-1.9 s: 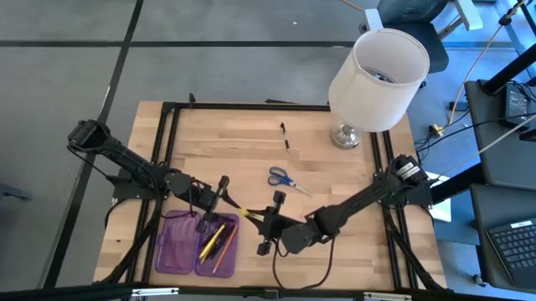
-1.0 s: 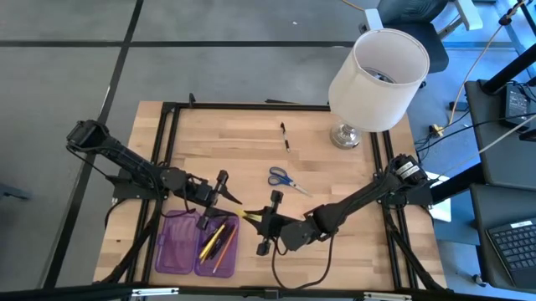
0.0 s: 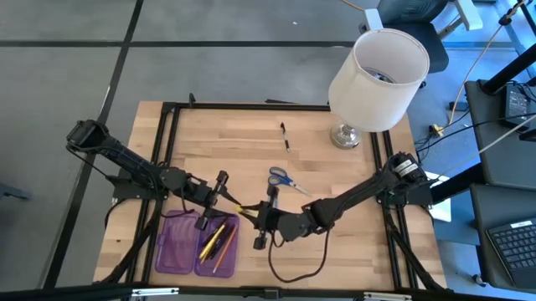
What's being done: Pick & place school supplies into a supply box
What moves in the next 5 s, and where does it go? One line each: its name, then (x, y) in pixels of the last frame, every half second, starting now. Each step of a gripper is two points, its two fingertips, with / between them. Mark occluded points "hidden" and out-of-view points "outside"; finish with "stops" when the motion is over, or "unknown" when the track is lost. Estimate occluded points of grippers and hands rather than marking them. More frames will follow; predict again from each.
yellow highlighter: (246, 212) (246, 211) (241, 213) (235, 218) (219, 239) stops
robot's left gripper: (241, 206)/(237, 216) (241, 207)/(237, 215) (240, 210)/(238, 213) (239, 213)/(238, 216) (223, 227)/(223, 229) (226, 228)/(226, 231) (225, 227)/(225, 231) (227, 224)/(225, 228) stops
robot's right gripper: (240, 211)/(241, 208) (239, 209)/(240, 206) (239, 216)/(240, 210) (254, 217)/(257, 206) (268, 211)/(272, 201) (269, 212)/(273, 201) (271, 213)/(276, 203) (272, 214)/(279, 207) (273, 217)/(281, 211) (283, 215)/(285, 213) (284, 211)/(284, 211)

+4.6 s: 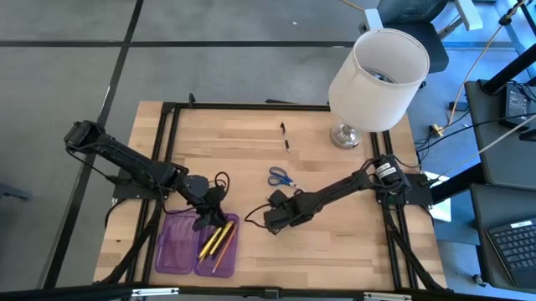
blue pen: hidden hidden (274, 198) (274, 193) (275, 193) (271, 199) (264, 208) (259, 216) (258, 217) (252, 206) (251, 206)
robot's left gripper: (227, 223)/(225, 227) (230, 219)/(228, 223) (241, 209)/(239, 215) (243, 208)/(241, 213) (241, 212)/(239, 218) (238, 218)/(235, 225) (244, 209)/(241, 216) (246, 204)/(242, 215) (247, 200)/(242, 214) (246, 198)/(243, 208) (245, 200)/(245, 201)
robot's right gripper: (284, 214)/(285, 213) (286, 210)/(286, 210) (278, 201)/(278, 201) (277, 197)/(277, 197) (289, 187)/(290, 187) (268, 199)/(268, 199) (258, 215)/(258, 215) (253, 217)/(253, 216) (253, 216)/(253, 215) (250, 204)/(250, 203) (250, 205)/(250, 203)

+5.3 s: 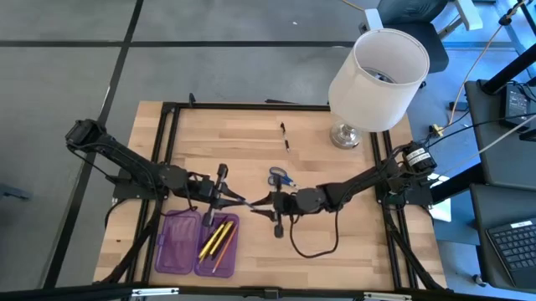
blue pen: (250, 206) (224, 228) (217, 235) (212, 238) stops
robot's left gripper: (246, 200)/(245, 201) (233, 223)/(233, 223) (227, 221)/(227, 222) (226, 224)/(226, 225) (226, 223)/(226, 226) (229, 215)/(228, 218) (232, 201)/(231, 205) (234, 193)/(234, 197) stops
robot's right gripper: (251, 210)/(251, 206) (260, 202)/(262, 193) (260, 200)/(262, 191) (260, 200)/(262, 191) (260, 200)/(262, 191) (261, 174)/(266, 168) (267, 151)/(272, 145) (280, 142)/(287, 139) (278, 145)/(285, 142) (278, 142)/(285, 139) (282, 144)/(289, 141)

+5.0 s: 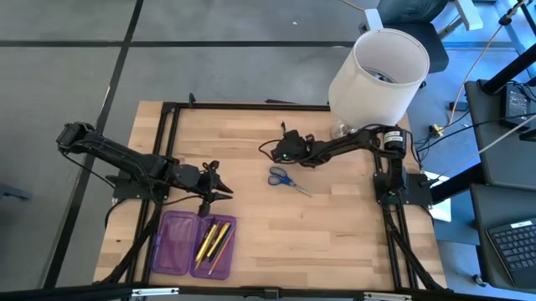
black and white pen: (286, 137) (286, 137) (284, 139) (271, 157) (257, 176) (249, 186) (248, 189) (249, 192) (247, 197) (246, 203) (232, 222)
robot's left gripper: (234, 193)/(233, 197) (234, 193)/(233, 197) (234, 194)/(233, 198) (234, 193)/(234, 197) (238, 189)/(238, 194) (247, 189)/(246, 198) (255, 188)/(253, 199) (255, 191)/(253, 198) (254, 195)/(254, 197) (251, 199)/(251, 201) (232, 219)/(232, 220)
robot's right gripper: (282, 144)/(289, 141) (285, 145)/(290, 143) (288, 148)/(289, 147) (278, 158)/(278, 158) (268, 185)/(269, 184) (262, 197)/(263, 196) (262, 198)/(262, 196) (262, 198)/(262, 196) (260, 204)/(261, 201) (261, 214)/(264, 199) (265, 208)/(268, 194)

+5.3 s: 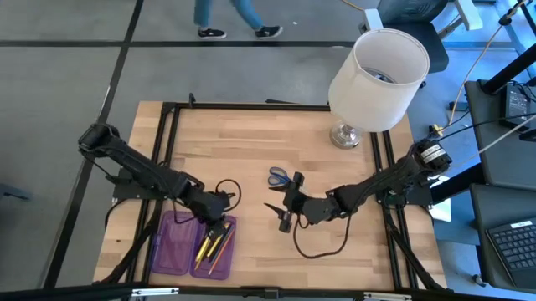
black and white pen: (223, 234) (220, 245) stops
robot's left gripper: (221, 228)/(222, 229) (214, 239)/(215, 240) (218, 238)/(219, 241) (219, 234)/(221, 238) (231, 211)/(232, 216) (235, 203)/(234, 210) (238, 195)/(236, 207) (266, 177)/(263, 187) (280, 173)/(277, 183) (277, 171)/(273, 179) (272, 176)/(271, 179)
robot's right gripper: (265, 203)/(269, 189) (265, 202)/(269, 189) (265, 202)/(269, 189) (267, 197)/(272, 184) (270, 187)/(274, 175) (270, 185)/(275, 173) (287, 186)/(295, 177) (293, 199)/(300, 189) (296, 208)/(303, 199) stops

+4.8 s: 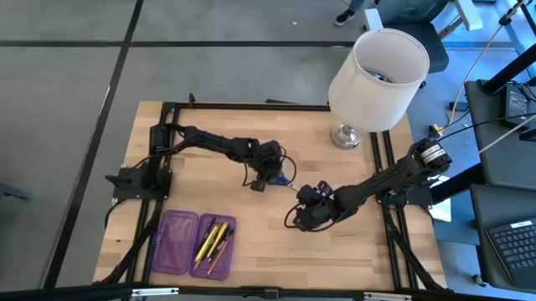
blue-handled scissors: (285, 181) (271, 173) (260, 171) (244, 203) (229, 234) (219, 247) (215, 245) (214, 243) stops
robot's left gripper: (272, 175)/(271, 179) (264, 170)/(263, 174) (245, 171)/(246, 175) (231, 210)/(233, 213) (216, 252)/(219, 254) (206, 262)/(209, 264) (202, 259)/(205, 261) (200, 255)/(203, 256) (200, 255)/(204, 257) (201, 253)/(207, 257) (187, 245)/(190, 246)
robot's right gripper: (296, 209)/(303, 199) (306, 212)/(313, 202) (314, 211)/(320, 200) (321, 218)/(324, 206) (320, 229)/(322, 216) (316, 231)/(318, 219) (311, 235)/(313, 223) stops

